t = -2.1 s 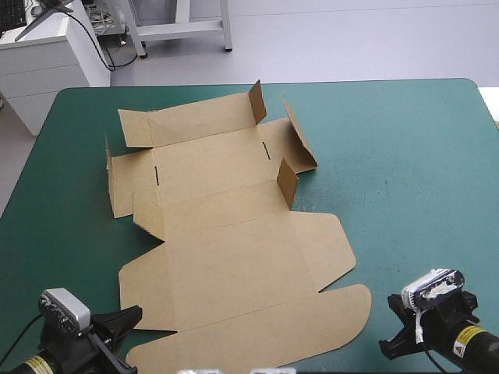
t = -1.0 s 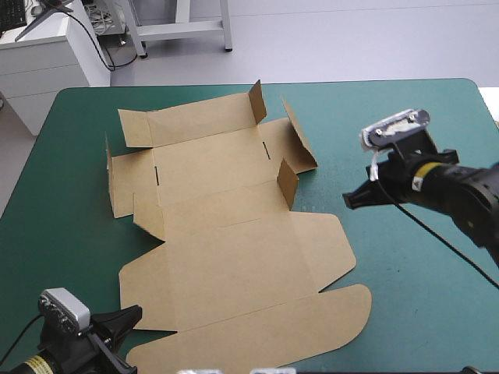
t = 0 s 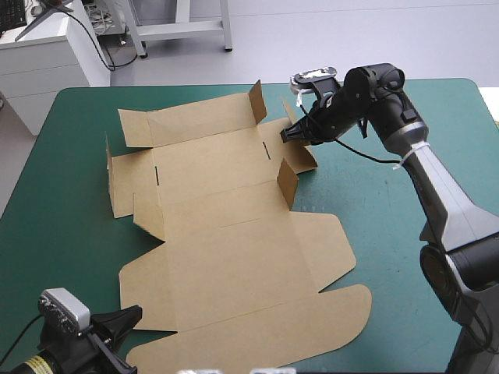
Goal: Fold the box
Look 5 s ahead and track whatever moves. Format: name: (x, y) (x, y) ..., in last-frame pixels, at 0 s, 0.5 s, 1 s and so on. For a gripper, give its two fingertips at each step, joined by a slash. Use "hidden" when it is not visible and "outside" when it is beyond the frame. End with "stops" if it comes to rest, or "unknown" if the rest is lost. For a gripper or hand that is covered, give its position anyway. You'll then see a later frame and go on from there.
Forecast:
brown cardboard box: (231, 236) (231, 236) (231, 236) (232, 236) (239, 236) (245, 236) (249, 244) (252, 255) (252, 255) (241, 258) (233, 262)
right gripper: (307, 143)/(317, 142) (282, 165)/(307, 161) (283, 187)/(303, 184) (287, 187)/(298, 185) (291, 184)/(298, 182) (292, 181)/(297, 178) (284, 181)/(288, 177) (272, 180)/(275, 176) (265, 173)/(267, 169) (252, 175)/(254, 171) (242, 179)/(244, 173)

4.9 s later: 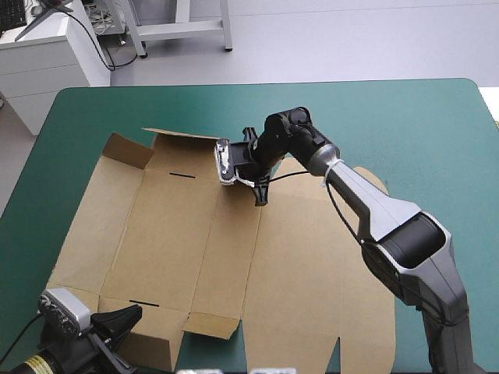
brown cardboard box: (232, 260) (236, 267) (239, 272) stops
left gripper: (138, 307)/(141, 313) (138, 307)/(141, 313) (138, 307)/(141, 313) (138, 307)/(141, 313) (138, 307)/(141, 313) (137, 284)/(140, 289) (129, 226)/(134, 229) (88, 188)/(94, 191) (43, 204)/(50, 206) (29, 220)/(36, 223) (42, 228)/(61, 224)
right gripper: (241, 177)/(242, 173) (245, 185)/(247, 172) (269, 168)/(273, 149) (363, 151)/(375, 134) (424, 248)/(445, 238) (413, 304)/(427, 299) (412, 306)/(419, 301) stops

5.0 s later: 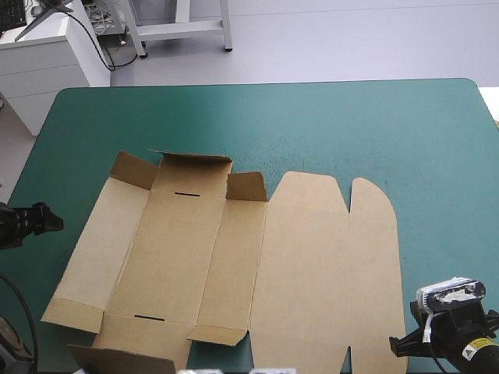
brown cardboard box: (239, 272) (239, 272) (239, 272) (239, 271) (244, 271) (258, 253) (282, 245) (301, 260) (310, 261) (310, 259) (302, 258)
left gripper: (43, 228)/(62, 224) (77, 262)/(97, 256) (88, 266)/(102, 261) (98, 270)/(106, 267) (108, 256)/(113, 255) (136, 191)/(141, 192) (197, 144)/(200, 147) (253, 146)/(253, 150) (283, 149)/(283, 154) (283, 145)/(283, 149) (271, 142)/(271, 147)

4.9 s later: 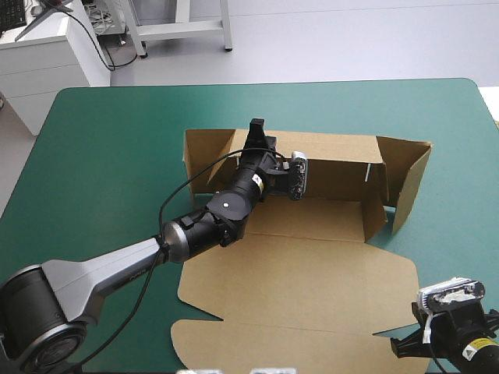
brown cardboard box: (301, 258) (306, 256) (303, 254) (298, 253) (302, 253) (306, 253) (310, 253) (310, 253) (310, 253) (311, 254) (314, 255)
left gripper: (270, 142)/(270, 146) (276, 142)/(276, 147) (269, 139)/(269, 144) (263, 138)/(263, 142) (269, 139)/(269, 144) (274, 141)/(274, 146) (278, 143)/(278, 147) (278, 143)/(278, 147) (278, 143)/(278, 147) (282, 145)/(282, 149) (285, 147)/(285, 151)
right gripper: (412, 306)/(417, 302) (412, 306)/(417, 302) (412, 306)/(417, 302) (411, 306)/(419, 302) (405, 307)/(425, 300) (399, 309)/(431, 298) (394, 295)/(435, 283) (397, 227)/(427, 218) (400, 159)/(420, 153) (405, 126)/(415, 124) (417, 141)/(424, 140)

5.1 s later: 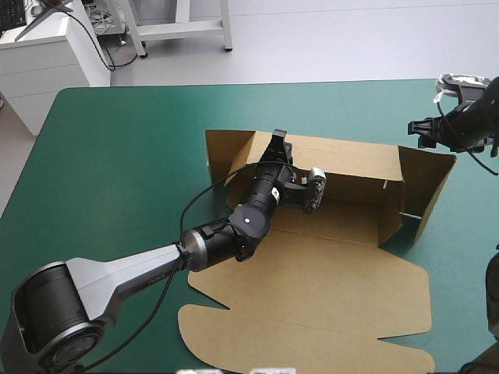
brown cardboard box: (314, 255) (310, 256) (307, 256) (310, 256) (309, 256) (308, 256) (308, 256) stops
left gripper: (286, 147)/(286, 152) (286, 148)/(286, 153) (286, 148)/(286, 153) (286, 148)/(286, 153) (286, 148)/(286, 152) (286, 147)/(286, 152) (285, 147)/(285, 152) (282, 146)/(282, 151) (279, 145)/(279, 150) (281, 145)/(280, 153) (300, 148)/(297, 167)
right gripper: (419, 145)/(426, 144) (412, 171)/(418, 170) (405, 191)/(412, 186) (395, 213)/(406, 203) (385, 210)/(403, 200) (374, 208)/(400, 198) (368, 204)/(396, 195) (371, 199)/(392, 192) (374, 193)/(387, 189) (373, 189)/(381, 186) (368, 182)/(376, 179)

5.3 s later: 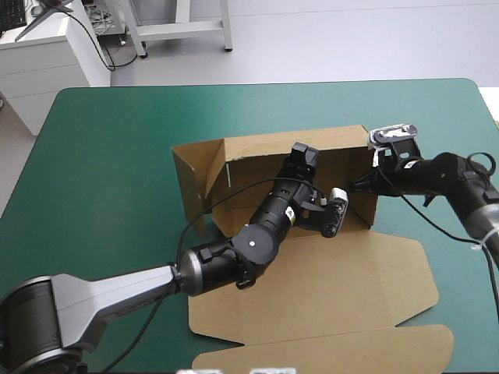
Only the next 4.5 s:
brown cardboard box: (305, 254) (297, 256) (295, 243) (294, 242) (294, 242) (294, 242) (294, 242) (294, 238) (290, 207) (278, 183)
left gripper: (313, 150)/(308, 176) (257, 103)/(249, 141) (69, 104)/(93, 111) (31, 131)/(53, 133) (61, 157)/(76, 163) (81, 164)/(92, 166) (84, 163)/(95, 165) (87, 162)/(98, 163) (97, 163)/(114, 150) (110, 166)/(131, 143)
right gripper: (366, 177)/(373, 175) (360, 178)/(367, 176) (342, 164)/(352, 160) (337, 130)/(356, 129) (346, 126)/(371, 121) (339, 158)/(365, 154) (334, 167)/(355, 163) (341, 162)/(349, 159) (354, 132)/(363, 130) (358, 110)/(367, 109)

